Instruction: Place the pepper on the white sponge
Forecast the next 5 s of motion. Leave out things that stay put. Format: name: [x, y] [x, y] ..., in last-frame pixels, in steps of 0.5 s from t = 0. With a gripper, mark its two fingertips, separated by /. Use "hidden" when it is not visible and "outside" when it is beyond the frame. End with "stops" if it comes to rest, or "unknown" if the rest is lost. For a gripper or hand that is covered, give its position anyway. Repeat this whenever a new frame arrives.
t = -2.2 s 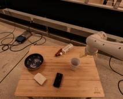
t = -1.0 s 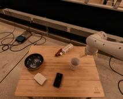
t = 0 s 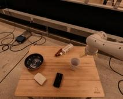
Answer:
robot's right gripper: [94, 58]/[81, 59] [89, 55]/[76, 55] [80, 51]/[68, 52] [73, 50]/[61, 51] [68, 49]/[56, 51] [64, 48]/[54, 50] [63, 48]/[52, 49] [62, 48]/[52, 49] [62, 49]/[52, 51] [63, 51]/[53, 52] [69, 53]/[59, 54]

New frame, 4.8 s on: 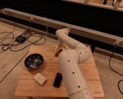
dark red pepper: [59, 53] [62, 54] [62, 54] [62, 53] [61, 53] [61, 53] [60, 54] [58, 58] [55, 65] [48, 73] [42, 75]
white plastic bottle: [67, 49] hidden hidden hidden hidden hidden hidden hidden [72, 55] stops
robot's right gripper: [67, 52]/[57, 53] [71, 53]/[60, 54] [71, 53]/[60, 54] [70, 53]/[60, 54] [68, 54]/[59, 55] [63, 55]/[60, 55] [61, 55]/[60, 56] [58, 58]/[58, 58] [54, 65]/[53, 66] [47, 73]/[46, 73] [41, 76]/[40, 77]

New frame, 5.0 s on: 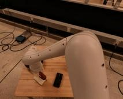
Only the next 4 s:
robot's right gripper: [41, 76]/[40, 77] [39, 78]/[39, 79] [39, 78]/[39, 79] [39, 78]/[38, 79] [40, 77]/[38, 80] [42, 73]/[35, 83] [43, 73]/[35, 84] [43, 73]/[35, 83] [44, 70]/[36, 80]

